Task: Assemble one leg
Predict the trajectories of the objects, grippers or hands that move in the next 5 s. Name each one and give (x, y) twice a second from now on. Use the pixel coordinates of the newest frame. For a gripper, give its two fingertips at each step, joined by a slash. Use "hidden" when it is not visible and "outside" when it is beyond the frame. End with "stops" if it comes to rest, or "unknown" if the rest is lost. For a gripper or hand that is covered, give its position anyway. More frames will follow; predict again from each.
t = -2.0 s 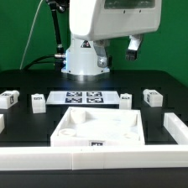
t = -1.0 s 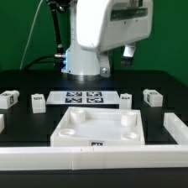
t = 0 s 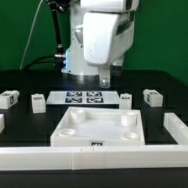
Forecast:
white square tabletop: (101, 127) (101, 127) (101, 127) (101, 127) (102, 128) (102, 129) (100, 129) (105, 129) (111, 129) (118, 129) (126, 129)
gripper: (107, 85)/(116, 76) (112, 99)/(118, 89) (112, 104)/(117, 95) (110, 120)/(115, 109) (109, 121)/(113, 114) (110, 118)/(111, 116) (111, 117)/(111, 116) (117, 120)/(117, 118) (121, 120)/(121, 119) (128, 120)/(127, 119) (129, 120)/(128, 119)

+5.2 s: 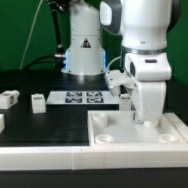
gripper: (136, 120)/(136, 119) (138, 120)/(138, 119) (140, 126)/(135, 113) (140, 127)/(135, 113) (147, 102)/(144, 91) (146, 99)/(147, 88) (146, 93)/(163, 87) (146, 87)/(171, 85) (145, 88)/(171, 86) (144, 90)/(167, 87) (142, 89)/(166, 88)

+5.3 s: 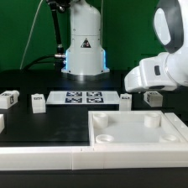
white table leg with tags: (153, 98) (153, 98) (153, 98) (153, 98) (155, 80) (156, 75) (158, 69) (159, 69) (159, 74) (162, 83) (168, 95)
gripper: (144, 91)/(167, 90) (140, 97)/(162, 95) (144, 97)/(159, 96) (147, 97)/(156, 96) (147, 82)/(157, 82) (150, 73)/(160, 72) (149, 73)/(160, 72) (152, 69)/(163, 67) (152, 70)/(164, 69) (151, 77)/(164, 76) (155, 81)/(169, 79)

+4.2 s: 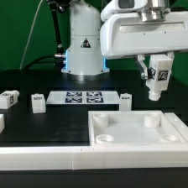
white table leg with tags: (159, 76) (165, 88) (171, 100) (175, 109) (175, 114) (175, 118) stops
gripper: (151, 76)/(164, 75) (151, 77)/(164, 75) (157, 90)/(172, 88) (165, 111)/(180, 108) (165, 115)/(180, 112) (165, 120)/(180, 118) (165, 122)/(180, 120) (156, 124)/outside (156, 121)/outside (153, 104)/(186, 98) (158, 108)/outside

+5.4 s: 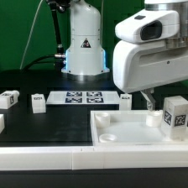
gripper: (157, 109)/outside (155, 111)/outside (151, 114)/(185, 106) (162, 112)/(178, 109) (164, 111)/(181, 110) (168, 109)/(184, 113) (172, 109)/(182, 114) (167, 107)/outside (158, 109)/outside (152, 115)/outside (162, 114)/(181, 112)

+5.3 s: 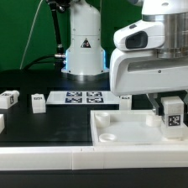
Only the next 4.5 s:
gripper: (163, 114)/(180, 112) (166, 113)/(182, 115) (171, 112)/(182, 117) (172, 112)/(183, 118) (161, 111)/outside (157, 115)/outside (156, 118)/outside (166, 117)/(182, 114) (164, 115)/(181, 115) (168, 114)/(181, 118)

